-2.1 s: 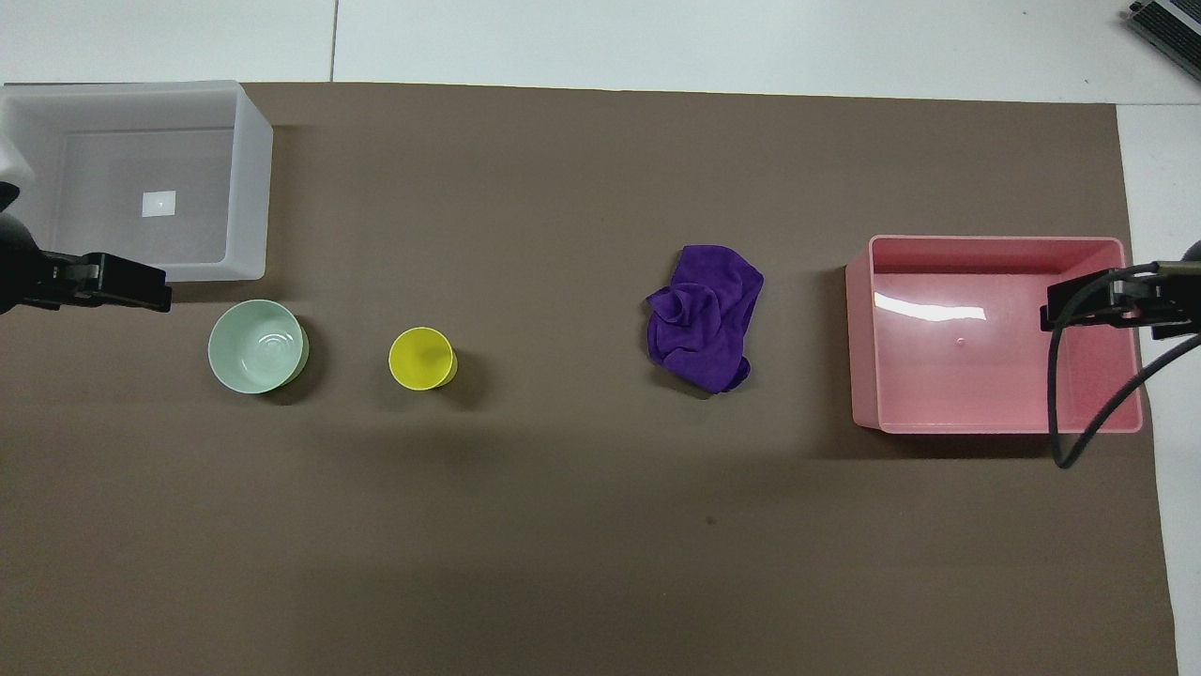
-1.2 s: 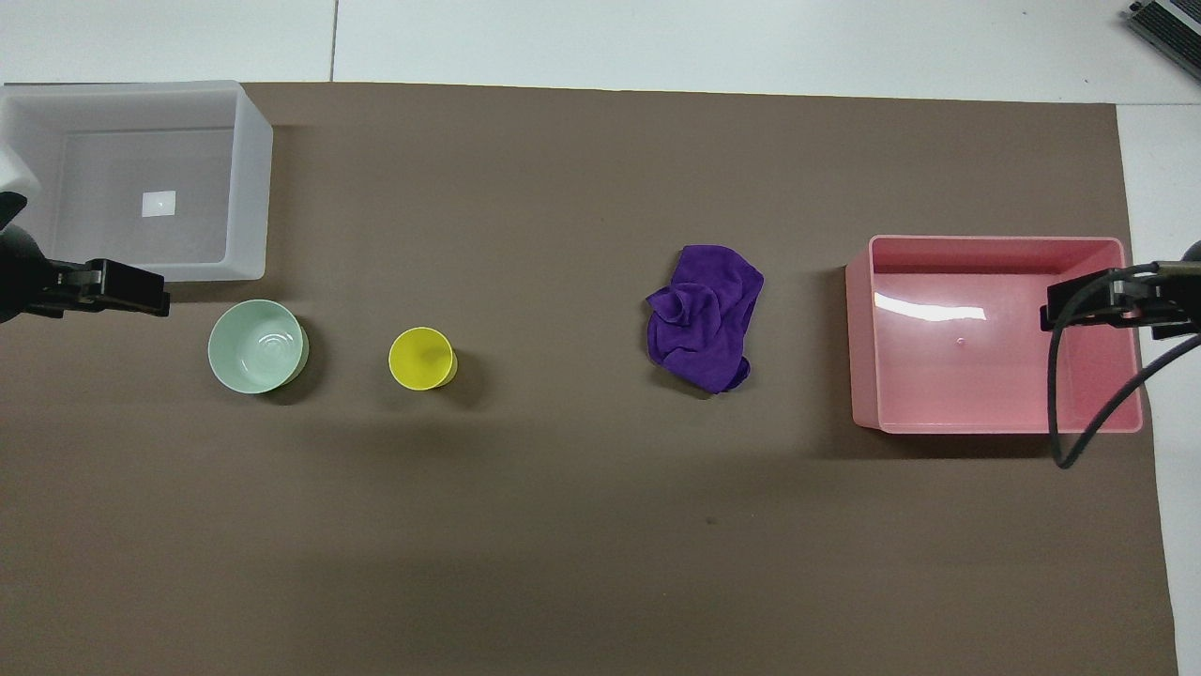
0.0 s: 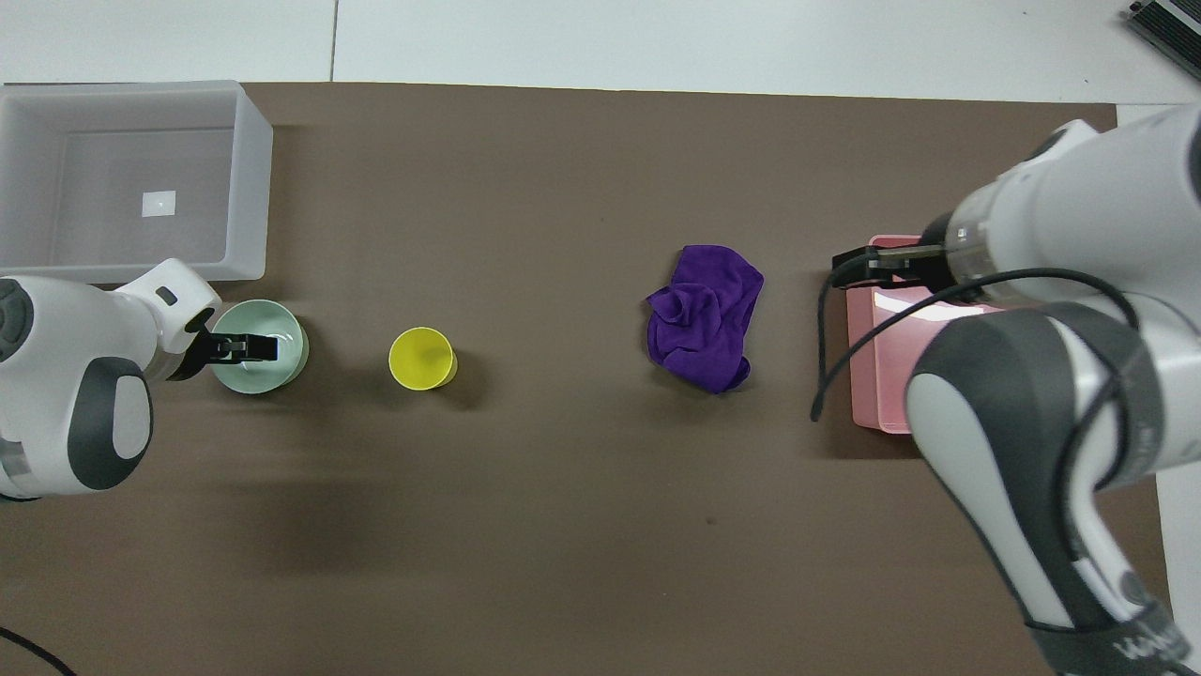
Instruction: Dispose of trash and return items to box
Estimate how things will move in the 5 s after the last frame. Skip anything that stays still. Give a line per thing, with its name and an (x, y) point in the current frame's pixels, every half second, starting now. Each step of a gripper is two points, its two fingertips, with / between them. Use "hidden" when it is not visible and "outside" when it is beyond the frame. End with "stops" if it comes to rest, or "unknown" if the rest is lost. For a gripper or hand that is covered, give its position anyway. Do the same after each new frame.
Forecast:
pale green bowl: (257, 347) (275, 347) (252, 324) (209, 273) (170, 192) (168, 162) (176, 167) (183, 174) stops
purple cloth: (704, 317) (704, 317) (704, 317) (704, 317) (715, 318) (750, 315) (859, 291) (975, 293) (986, 323) (966, 330) (955, 332)
robot's left gripper: (266, 349)/(198, 352) (253, 361)/(234, 361) (221, 342)/(219, 342) (169, 281)/(166, 281) (123, 189)/(119, 189) (126, 171)/(124, 171) (135, 178)/(132, 179) (149, 171)/(120, 177) (154, 145)/(81, 154) (271, 225)/(192, 230) (376, 287)/(304, 283)
robot's right gripper: (937, 277)/(847, 278) (761, 281)/(689, 284) (723, 313)/(658, 319) (727, 330)/(669, 335) (715, 338)/(704, 339) (750, 329)/(741, 330) (870, 291)/(860, 290) (1017, 290)/(1007, 289) (1004, 334)/(996, 333) (980, 340)/(965, 338) (1028, 319)/(961, 311)

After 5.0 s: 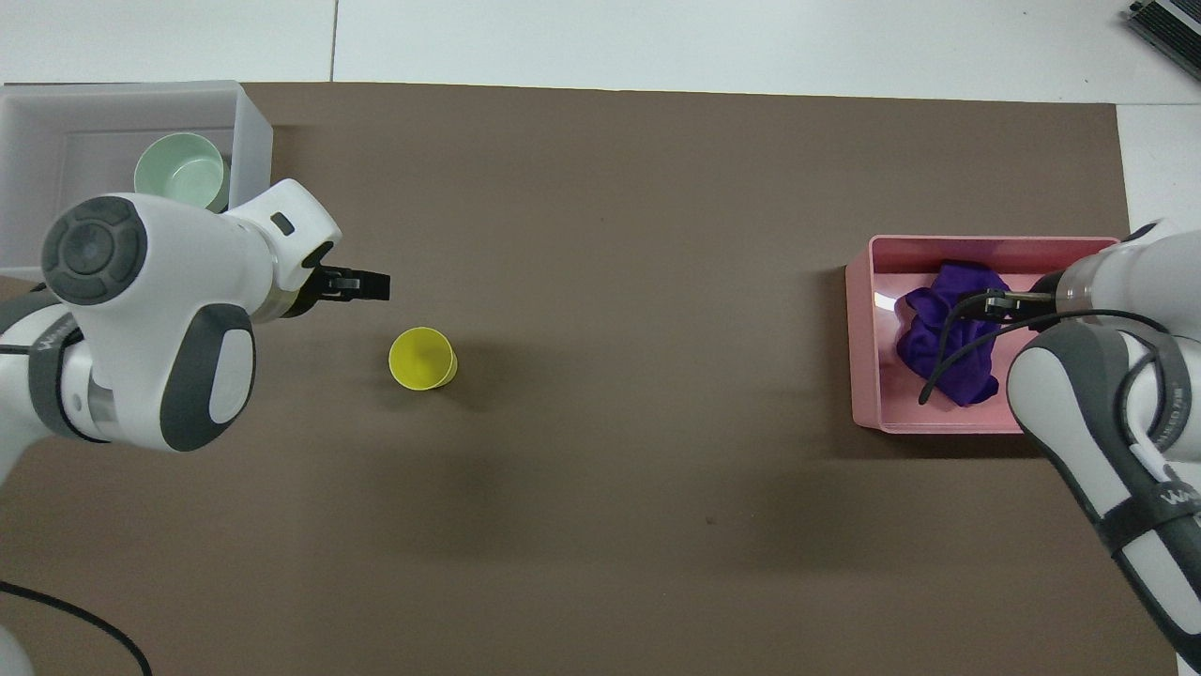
yellow cup: (422, 359) (422, 359) (420, 343) (347, 277) (213, 194) (166, 158) (174, 164) stops
robot's left gripper: (373, 284)/(301, 281) (414, 334)/(349, 328) (399, 343)/(389, 343) (320, 283)/(318, 283) (167, 192)/(164, 193) (121, 150)/(118, 150) (143, 165)/(141, 166) (163, 155)/(109, 163) (208, 179)/(127, 175) (190, 261)/(95, 251) (125, 293)/(16, 283)
robot's right gripper: (1026, 321)/(960, 313) (1060, 300)/(973, 297) (1161, 307)/(1059, 300) outside/(1104, 326) (1199, 330)/(1094, 320) (1187, 324)/(1080, 316) (1185, 324)/(1079, 316) (1184, 325)/(1078, 318) (1183, 324)/(1077, 317) outside/(1093, 322) outside/(1092, 323)

